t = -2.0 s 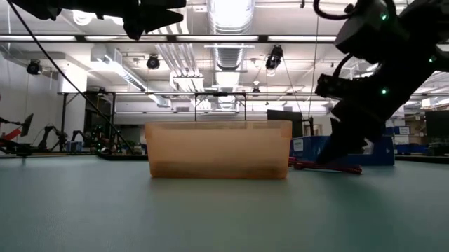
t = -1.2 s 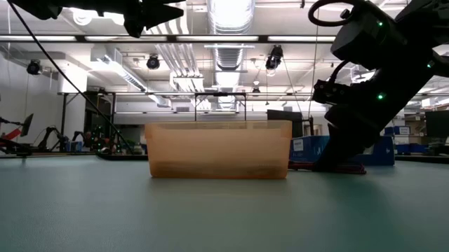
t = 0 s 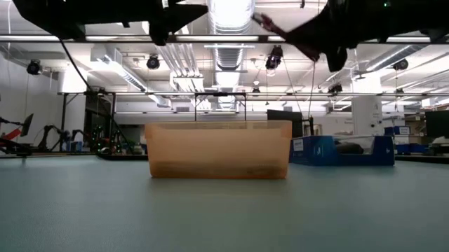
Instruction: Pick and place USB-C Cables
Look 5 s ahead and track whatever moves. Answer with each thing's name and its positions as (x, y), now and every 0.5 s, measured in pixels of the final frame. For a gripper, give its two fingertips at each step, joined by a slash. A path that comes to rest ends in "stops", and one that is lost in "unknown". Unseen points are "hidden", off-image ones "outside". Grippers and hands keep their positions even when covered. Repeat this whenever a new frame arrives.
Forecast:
red coiled USB-C cable: (286, 36) (286, 24) (287, 12) (287, 2) (287, 3) (284, 3) (271, 5) (257, 8) (235, 20) (211, 42) (201, 60)
robot's left gripper: (207, 8)/outside (235, 1)/outside outside outside outside outside outside outside (242, 6)/(243, 5) (224, 41)/(224, 40) (203, 67)/(203, 66)
robot's right gripper: (281, 44)/(281, 45) (276, 4)/(276, 4) outside outside outside outside outside outside outside outside outside/(306, 9)

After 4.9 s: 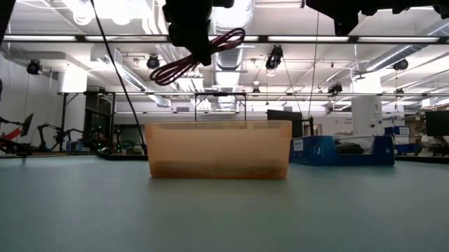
red coiled USB-C cable: (199, 57) (210, 71) (223, 86) (225, 106) (221, 118) (223, 120) (220, 129) (224, 130) (229, 157) (231, 163) (232, 165)
robot's left gripper: (207, 62)/(207, 61) (214, 78)/(214, 78) (227, 92)/(227, 91) (227, 114)/(227, 114) (221, 124)/(221, 124) (227, 124)/(227, 124) (219, 137)/(219, 137) (224, 137)/(224, 137) (225, 142)/(225, 142) (229, 139)/(229, 139) (244, 83)/(245, 81)
robot's right gripper: outside/(305, 6) (327, 6)/(319, 19) (338, 10)/(330, 23) (338, 14)/(330, 27) (336, 17)/(329, 29) (337, 17)/(329, 30) (337, 21)/(329, 33) (337, 21)/(329, 33) (337, 21)/(329, 33) (337, 21)/(329, 33) (330, 39)/(325, 53)

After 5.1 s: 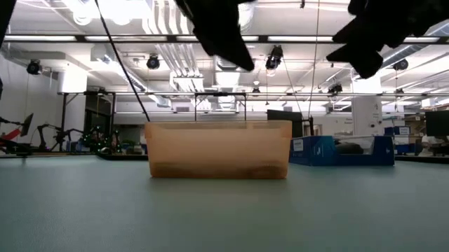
black coiled USB-C cable: hidden hidden hidden hidden hidden hidden (446, 170) (431, 150) (382, 104) (317, 48) (308, 32)
robot's left gripper: (249, 69)/(249, 67) (244, 11)/(243, 8) outside outside outside outside outside outside outside outside outside
robot's right gripper: (329, 46)/(324, 61) (352, 67)/(351, 89) outside outside outside outside outside outside (361, 100)/(362, 103) (304, 52)/(304, 56) outside

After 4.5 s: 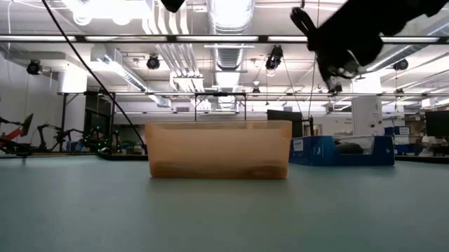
black coiled USB-C cable: (317, 48) (308, 32) (298, 16) (296, 12) (296, 12) (296, 11) (295, 12) (294, 14) (286, 20) (249, 43) (214, 65)
robot's left gripper: outside outside outside (272, 1)/outside (284, 10)/outside (299, 16)/outside (301, 13)/(306, 1) (302, 12)/(306, 4) (291, 32)/(294, 25) (239, 65)/(242, 62) (200, 74)/(200, 72)
robot's right gripper: (304, 52)/(304, 56) outside outside/(284, 1) outside/(284, 1) outside outside outside outside/(284, 3) outside outside outside

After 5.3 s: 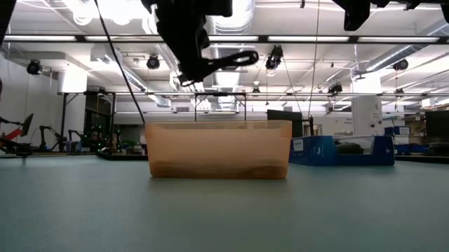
black coiled USB-C cable: (216, 67) (224, 100) (224, 116) (218, 133) (217, 141) (218, 145) (219, 149) (219, 152) (218, 154) stops
robot's left gripper: (199, 79)/(198, 77) (203, 111)/(201, 111) (203, 125)/(201, 125) (200, 135)/(199, 136) (200, 144)/(198, 146) (201, 147)/(199, 148) (204, 146)/(202, 148) (206, 134)/(205, 135) (205, 134)/(204, 135) (206, 134)/(204, 135) (214, 74)/(211, 66)
robot's right gripper: outside outside outside outside outside outside stops

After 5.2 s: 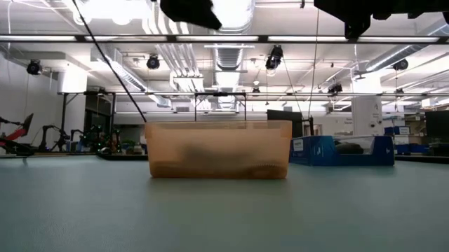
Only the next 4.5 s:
robot's left gripper: (220, 30)/(213, 13) (186, 3)/outside (169, 19)/(167, 16) (138, 19)/(138, 19) (120, 30)/(119, 29) (108, 38)/(108, 38) (108, 48)/(108, 48) (108, 49)/(108, 49) (108, 58)/(108, 58) (109, 61)/(108, 61)
robot's right gripper: outside/(312, 7) (312, 13)/(310, 18) (296, 21)/(296, 21) (310, 19)/(310, 19) (322, 24)/(322, 24) (326, 38)/(326, 38) (338, 42)/(338, 42) (348, 52)/(348, 52) (347, 76)/(347, 76) (346, 87)/(346, 87)

